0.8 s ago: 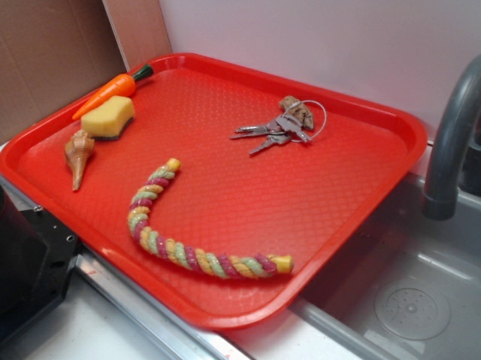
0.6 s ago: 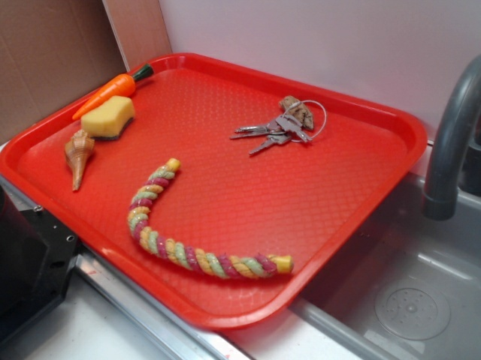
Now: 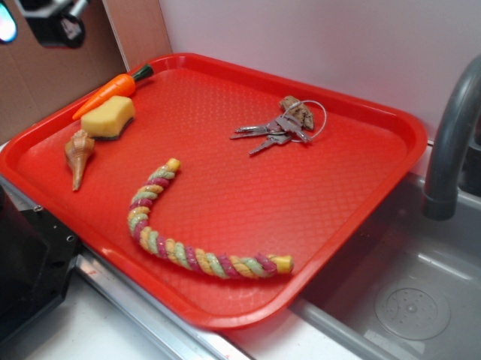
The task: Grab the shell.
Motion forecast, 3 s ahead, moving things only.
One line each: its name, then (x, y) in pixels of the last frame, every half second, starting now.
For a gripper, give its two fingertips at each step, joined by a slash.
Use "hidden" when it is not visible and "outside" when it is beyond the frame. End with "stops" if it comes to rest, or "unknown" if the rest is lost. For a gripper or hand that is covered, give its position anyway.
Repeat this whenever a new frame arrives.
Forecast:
brown spiral seashell: (79, 155) (79, 155) (79, 155) (78, 156) (76, 157) (82, 120) (95, 49)
robot's right gripper: (7, 35)/(62, 39) (15, 49)/(73, 48) (37, 97)/(94, 102) (46, 145)/(98, 147) (56, 153)/(100, 158) (64, 148)/(98, 156) (100, 35)/(135, 41)

